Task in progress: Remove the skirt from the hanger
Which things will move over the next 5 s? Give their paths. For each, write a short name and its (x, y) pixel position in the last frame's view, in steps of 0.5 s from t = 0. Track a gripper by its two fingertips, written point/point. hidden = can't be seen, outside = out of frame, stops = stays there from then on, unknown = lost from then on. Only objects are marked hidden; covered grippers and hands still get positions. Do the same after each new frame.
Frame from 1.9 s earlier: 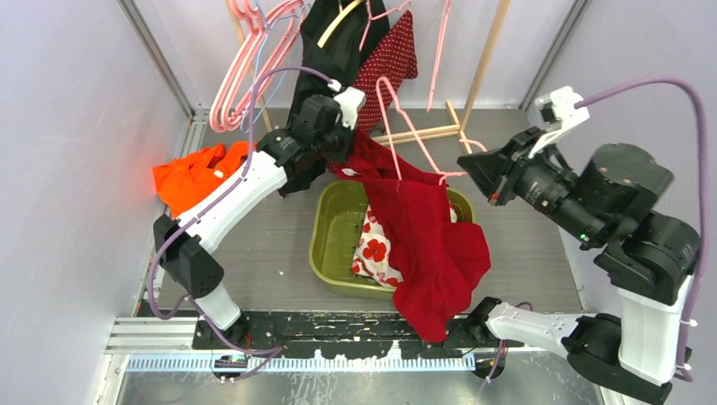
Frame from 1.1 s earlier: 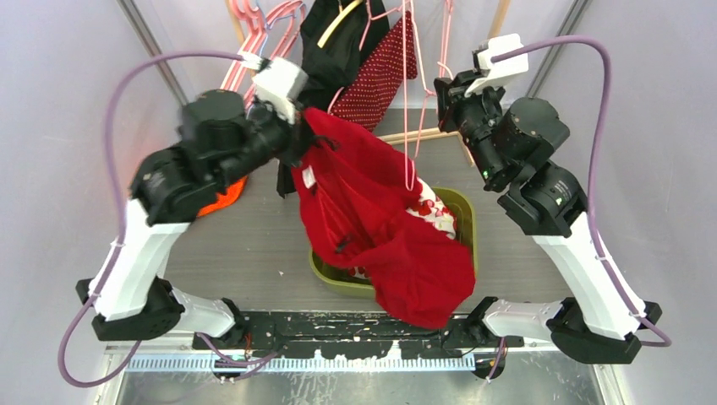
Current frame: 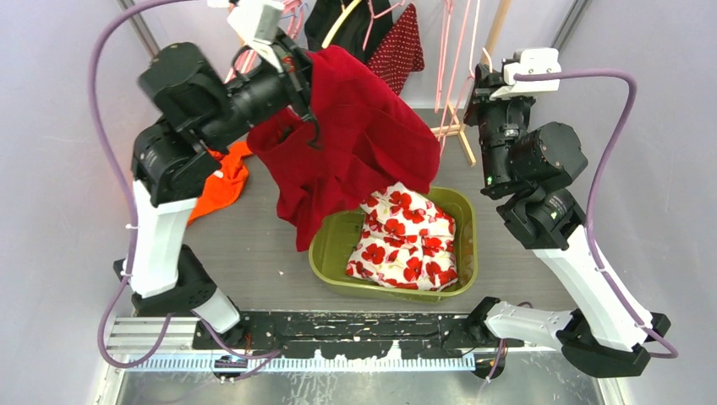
red skirt: (342, 139) (353, 167) (369, 202) (375, 226) stops
pink wire hanger: (463, 65) (468, 66) (472, 70) (468, 75) (463, 84) (466, 98) (466, 102) (463, 94) (459, 84) (455, 75) (468, 84)
robot's left gripper: (354, 65)/(355, 66) (378, 70)/(379, 71) (395, 100)/(396, 100) (353, 190)/(354, 190) (310, 184)/(338, 206) (297, 167)/(329, 193) (306, 157)/(337, 183) (322, 150)/(353, 175) (316, 145)/(348, 169) (321, 140)/(352, 165) (369, 126)/(398, 154)
robot's right gripper: (481, 64)/(482, 64) (488, 65)/(489, 65) (492, 67)/(493, 67) (492, 70)/(493, 70) (476, 78)/(477, 78) (482, 91)/(483, 91) (490, 88)/(491, 88) (476, 82)/(477, 82) (458, 42)/(459, 42) (470, 40)/(471, 41) (496, 59)/(497, 59)

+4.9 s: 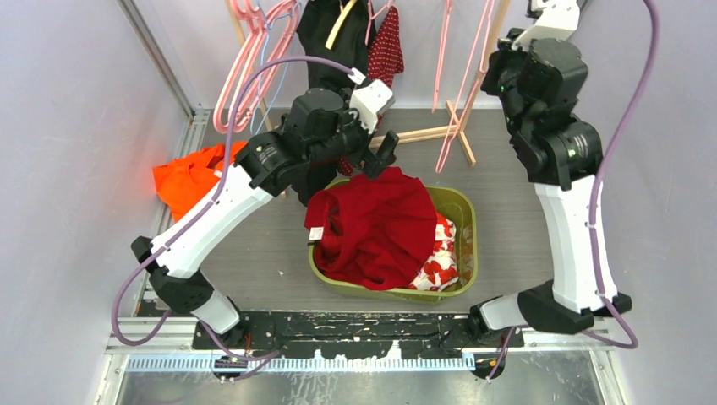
pink wire hanger: (468, 81) (463, 112) (460, 135) (451, 139) (444, 140) (440, 137) (430, 125) (409, 100) (403, 88) stops
robot's left gripper: (365, 127)/(393, 155) (402, 127)/(429, 153) (418, 130)/(445, 153) (439, 141)/(452, 151) (436, 136)/(437, 137) (425, 129)/(426, 130) (407, 122)/(408, 122) (381, 92)/(382, 92) (375, 79)/(376, 79) (380, 78)/(381, 78) (381, 76)/(382, 76)
robot's right gripper: (494, 55)/(495, 56) (496, 90)/(497, 90) (504, 117)/(505, 117) (497, 124)/(498, 124) (476, 131)/(494, 130) (483, 119)/(508, 116) (491, 122)/(514, 120) (450, 155)/(466, 156) (423, 136)/(436, 137) (417, 122)/(429, 121) (409, 125)/(419, 124)

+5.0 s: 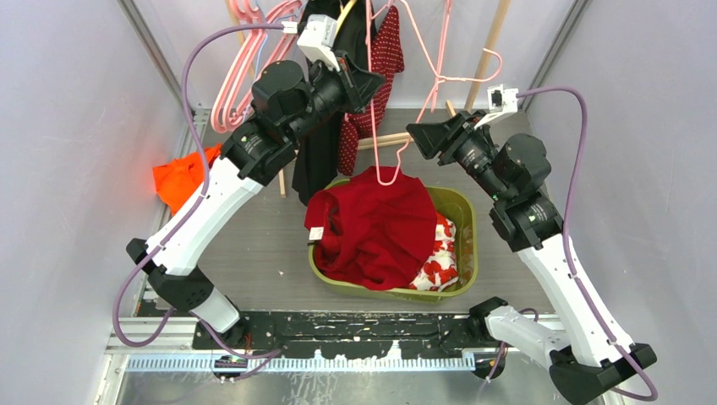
pink wire hanger: (406, 84) (406, 85) (411, 87) (444, 87) (464, 98) (452, 82) (437, 60) (435, 58) (435, 61) (422, 56) (409, 50)
robot's left gripper: (381, 76)/(382, 76) (380, 77)/(381, 77) (373, 86)/(391, 89) (321, 125)/(354, 134) (298, 125)/(334, 134) (294, 129)/(330, 138) (284, 130)/(321, 139) (258, 141)/(296, 149) (262, 144)/(300, 152) (271, 145)/(308, 154) (255, 147)/(293, 155)
robot's right gripper: (409, 125)/(420, 124) (407, 123)/(408, 123) (416, 125)/(416, 125) (453, 118)/(454, 118) (479, 142)/(480, 142) (485, 120)/(486, 120) (455, 83)/(455, 83) (430, 65)/(431, 65) (434, 78)/(435, 78) (412, 94)/(412, 94) (430, 64)/(430, 64)

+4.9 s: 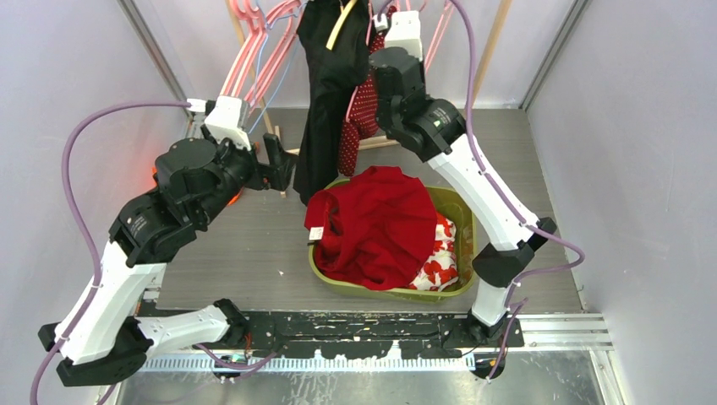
pink wire hanger: (409, 50) (409, 46) (409, 43) (407, 38) (407, 36) (412, 33) (418, 31) stops
robot's left gripper: (257, 147)/(295, 155) (256, 149)/(295, 157) (252, 154)/(291, 162) (246, 153)/(285, 161) (245, 153)/(285, 161) (237, 149)/(278, 155) (234, 149)/(275, 155) (235, 149)/(276, 155) (237, 149)/(278, 154) (245, 149)/(285, 155) (242, 151)/(282, 157)
robot's right gripper: (415, 71)/(416, 71) (433, 56)/(433, 56) (419, 60)/(420, 60) (418, 59)/(419, 59) (419, 52)/(420, 52) (427, 33)/(427, 33) (427, 42)/(427, 42) (418, 46)/(418, 46) (417, 49)/(417, 49) (431, 40)/(431, 40) (419, 59)/(419, 59)

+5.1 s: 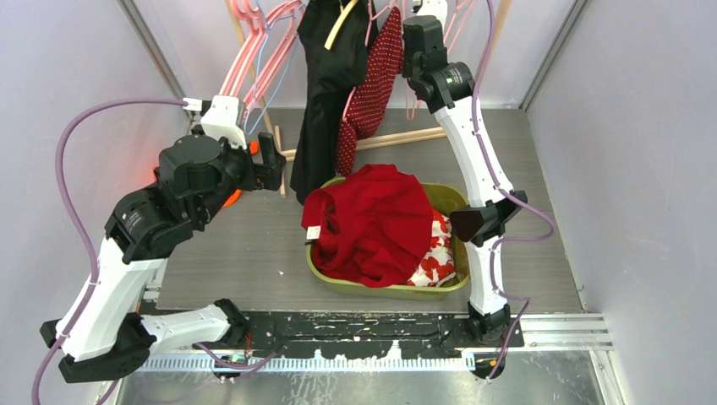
pink wire hanger: (420, 36) (421, 34) (421, 32) (423, 32) (422, 33) (418, 38) (425, 107) (418, 138) (412, 140) stops
robot's left gripper: (244, 151)/(283, 157) (245, 150)/(285, 157) (251, 145)/(291, 154) (255, 141)/(295, 151) (259, 136)/(299, 146) (254, 133)/(295, 142) (255, 136)/(295, 144) (255, 145)/(295, 154) (255, 162)/(292, 168) (245, 163)/(280, 163) (262, 165)/(290, 163)
robot's right gripper: (419, 61)/(419, 61) (423, 57)/(424, 57) (425, 53)/(425, 53) (427, 44)/(427, 44) (427, 41)/(427, 41) (417, 27)/(428, 27) (413, 39)/(432, 39) (435, 32)/(450, 33) (491, 51)/(491, 51) (495, 108)/(495, 108) (480, 127)/(480, 127)

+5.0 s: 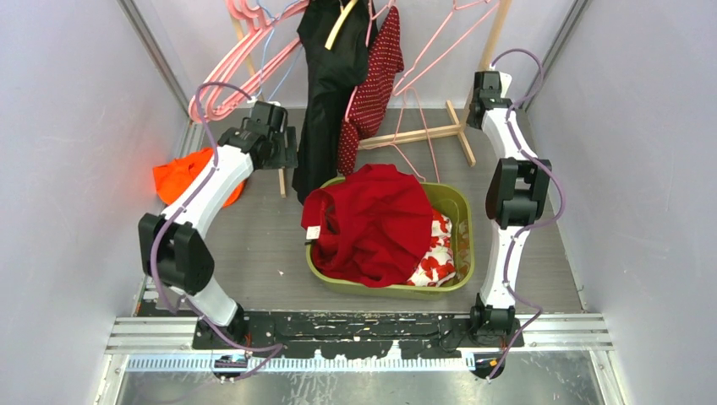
robot's left gripper: (262, 166)/(290, 164) (267, 160)/(294, 157) (262, 181)/(291, 176) (265, 181)/(293, 174) (270, 183)/(297, 176) (269, 183)/(295, 175) (269, 183)/(295, 175) (267, 183)/(293, 174) (264, 190)/(290, 181) stops
robot's right gripper: (480, 127)/(480, 127) (473, 132)/(481, 135) (468, 134)/(476, 138) (471, 139)/(479, 142) (471, 149)/(479, 152) (468, 151)/(477, 154) (466, 153)/(472, 155) (466, 154)/(472, 156) (467, 169)/(473, 171) (468, 177)/(473, 179) (470, 174)/(477, 176)

